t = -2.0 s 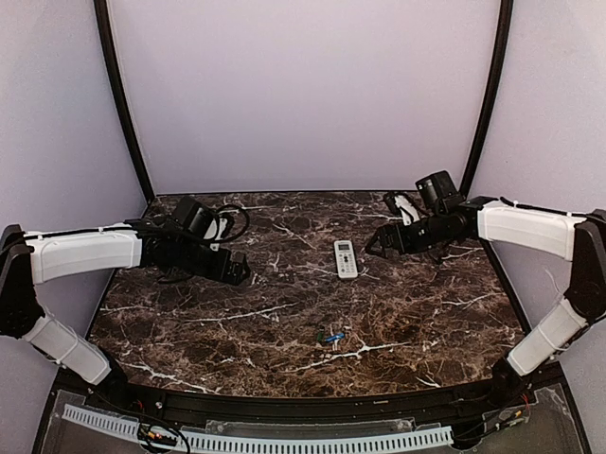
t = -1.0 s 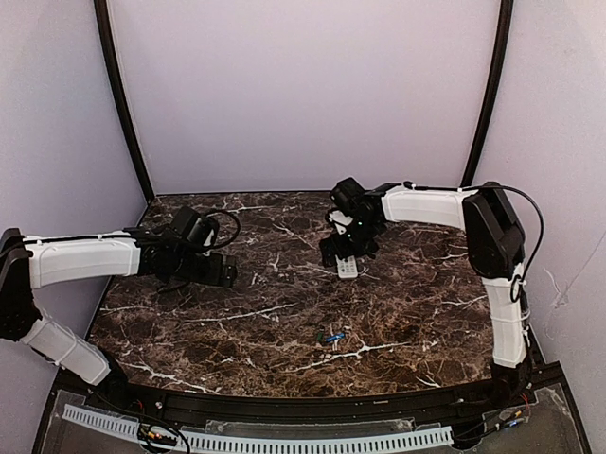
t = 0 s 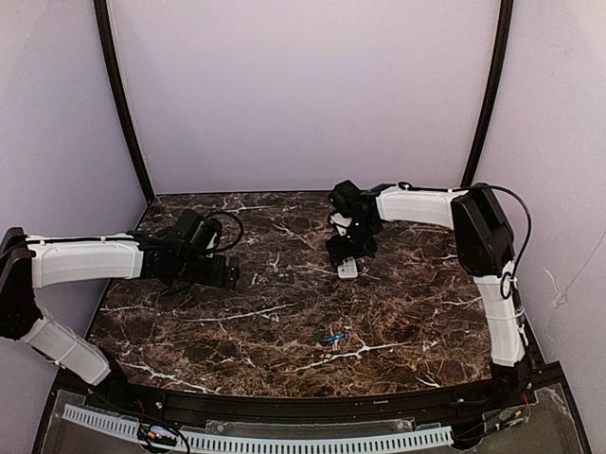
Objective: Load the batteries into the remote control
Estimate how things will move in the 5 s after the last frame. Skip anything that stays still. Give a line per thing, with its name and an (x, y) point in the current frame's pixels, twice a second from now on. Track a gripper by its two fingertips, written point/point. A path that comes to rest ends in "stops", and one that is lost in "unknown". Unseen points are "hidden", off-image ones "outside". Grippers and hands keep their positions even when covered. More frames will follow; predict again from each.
white remote control: (346, 259) (351, 257) (353, 255) (331, 200) (323, 167) (322, 163) (308, 173) (307, 171) (307, 178) (302, 192) (297, 206)
robot's left gripper: (202, 270)/(238, 274) (196, 253)/(231, 254) (199, 254)/(234, 257) (213, 239)/(243, 244) (238, 216)/(255, 225) (271, 197)/(285, 210) (311, 207)/(325, 222) (321, 202)/(330, 211) (322, 199)/(328, 204) (307, 215)/(319, 223) (280, 234)/(297, 244)
robot's right gripper: (334, 264)/(358, 256) (341, 260)/(361, 256) (346, 260)/(362, 255) (321, 196)/(332, 197) (325, 168)/(323, 172) (323, 167)/(318, 170) (308, 180)/(301, 182) (309, 175)/(301, 177) (310, 179)/(302, 180) (326, 164)/(331, 173) (317, 198)/(335, 201)

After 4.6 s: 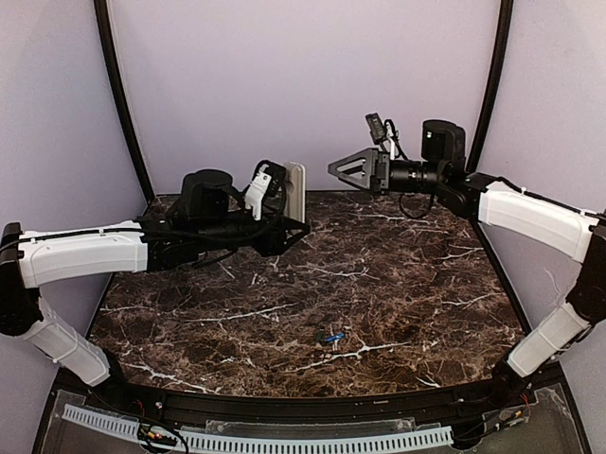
white remote control: (295, 200) (297, 209) (299, 218) (303, 224) (307, 227) (320, 237) (320, 257) (314, 273) (310, 281) (307, 286) (307, 288)
grey battery cover: hidden hidden hidden hidden hidden (322, 255) (317, 272) (312, 287) (308, 295) (306, 300) (306, 303)
robot's left gripper: (293, 220)/(308, 229) (282, 237)/(298, 247) (289, 240)/(305, 250) (293, 243)/(309, 252) (296, 243)/(313, 252) (281, 229)/(310, 251) (252, 253)/(270, 296) (276, 263)/(286, 311) (289, 268)/(295, 308) (297, 269)/(302, 301) (299, 278)/(302, 309)
robot's right gripper: (328, 170)/(339, 177) (312, 199)/(330, 202) (300, 208)/(316, 209) (296, 209)/(308, 211) (299, 207)/(305, 208) (312, 214)/(317, 215) (318, 248)/(320, 250) (307, 259)/(309, 262) (301, 267)/(304, 270) (298, 272)/(301, 275) (298, 272)/(301, 275)

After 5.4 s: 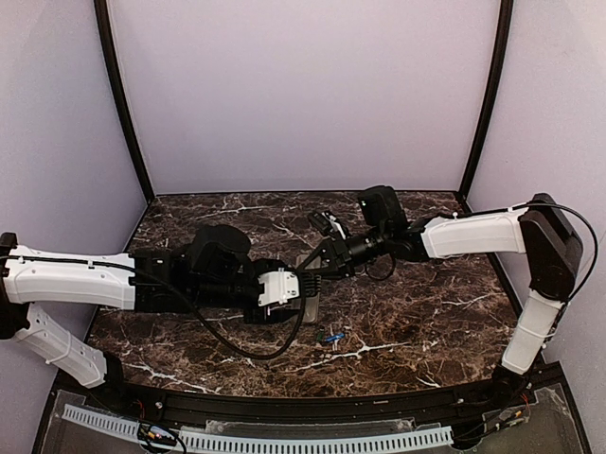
white remote control: (307, 288) (306, 290) (306, 290) (306, 290) (304, 293) (313, 281) (319, 253) (323, 252) (323, 249) (327, 248) (342, 252)
grey battery cover: (306, 303) (305, 305) (305, 305) (305, 305) (302, 307) (309, 296) (314, 266) (316, 264) (314, 260) stops
robot's left gripper: (300, 279)/(302, 310) (301, 279)/(303, 312) (302, 280)/(304, 315) (301, 280)/(303, 311) (301, 264)/(305, 295) (292, 249)/(302, 287) (298, 260)/(315, 283) (301, 256)/(318, 273) (305, 260)/(318, 271) (307, 260)/(315, 267) (301, 268)/(308, 275)
robot's right gripper: (298, 273)/(301, 276) (297, 274)/(299, 277) (297, 275)/(300, 278) (297, 274)/(299, 277) (295, 276)/(298, 279) (303, 268)/(307, 271) (314, 233)/(319, 235) (317, 235)/(322, 237) (317, 234)/(322, 235) (319, 232)/(324, 233) (339, 234)/(346, 236)

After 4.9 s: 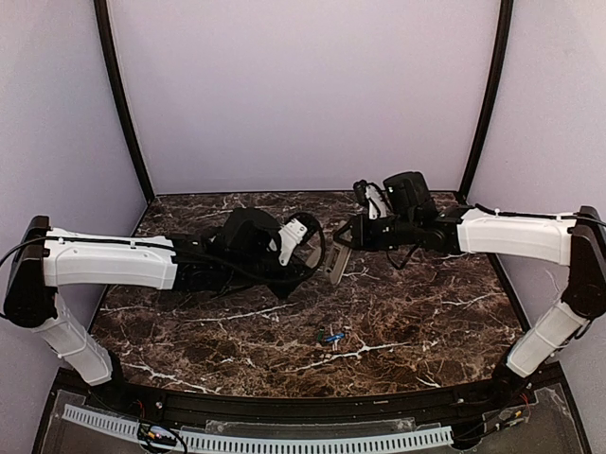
white remote control: (339, 253) (364, 247) (366, 253) (370, 251) (378, 245) (385, 245) (392, 242) stops
grey battery cover: (312, 260) hidden hidden hidden (258, 313) stops
robot's left gripper: (303, 265)/(311, 272) (260, 295)/(269, 300) (249, 316)/(258, 321) (242, 303)/(270, 318) (281, 299)/(302, 315) (312, 315)/(322, 322) (316, 322)/(323, 325) (315, 326)/(323, 329) (309, 329)/(315, 332) (299, 332)/(303, 335) (278, 337)/(286, 343)
robot's right gripper: (336, 236)/(342, 237) (362, 231)/(367, 232) (365, 239)/(366, 238) (368, 235)/(371, 236) (377, 226)/(381, 226) (383, 230)/(387, 229) (391, 227)/(395, 227) stops

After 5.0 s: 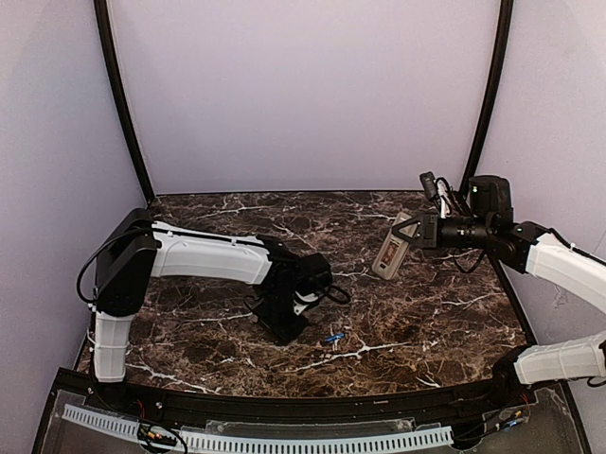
white remote control: (394, 246) (394, 248) (394, 248) (385, 251) (368, 248) (361, 251) (361, 250) (362, 249) (364, 251) (367, 254) (368, 260)
dark green battery: hidden hidden hidden hidden (340, 237) (356, 250) (358, 253) (359, 253) (361, 256) (363, 260) (364, 265)
robot's left gripper: (277, 337)/(286, 344) (278, 336)/(283, 341) (280, 337)/(283, 340) (303, 285)/(306, 287) (339, 242)/(342, 244) (353, 251)/(356, 254) (355, 253)/(358, 256) (357, 251)/(360, 253) (356, 259)/(359, 261) (361, 264)/(364, 267) (363, 271)/(366, 273)
robot's right gripper: (393, 230)/(397, 230) (393, 232)/(397, 232) (393, 232)/(397, 232) (387, 233)/(390, 234) (370, 231)/(371, 232) (361, 232)/(363, 234) (360, 232)/(362, 234) (361, 230)/(363, 232) (364, 231)/(365, 233) (367, 236)/(368, 237) (368, 241)/(369, 242)

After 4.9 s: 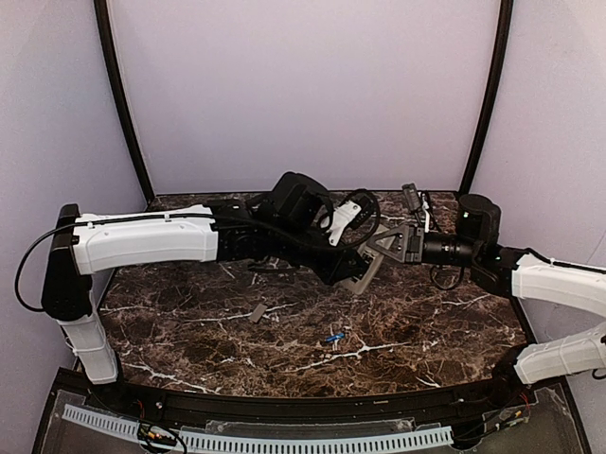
white remote control: (367, 259) (369, 266) (370, 266) (372, 265) (372, 266) (373, 264) (374, 261) (374, 257) (373, 253) (371, 257) (360, 270)
dark green battery: (364, 264) (365, 270) (366, 271) (368, 270) (368, 270) (369, 268) (369, 266) (369, 262) (369, 259) (366, 263) (356, 275)
robot's left gripper: (363, 270)/(366, 272) (365, 277)/(368, 279) (366, 278)/(368, 280) (367, 278)/(369, 280) (367, 280)/(370, 282) (367, 280)/(373, 285) (363, 272)/(373, 280) (361, 267)/(371, 275) (344, 268)/(352, 273) (341, 272)/(351, 279) (334, 272)/(343, 278)
robot's right gripper: (368, 240)/(369, 241) (368, 246)/(370, 247) (368, 247)/(370, 248) (372, 245)/(374, 245) (372, 246)/(374, 247) (372, 244)/(374, 245) (374, 241)/(376, 243) (376, 239)/(378, 241) (378, 232)/(380, 234) (374, 240)/(376, 242) (363, 253)/(364, 256)

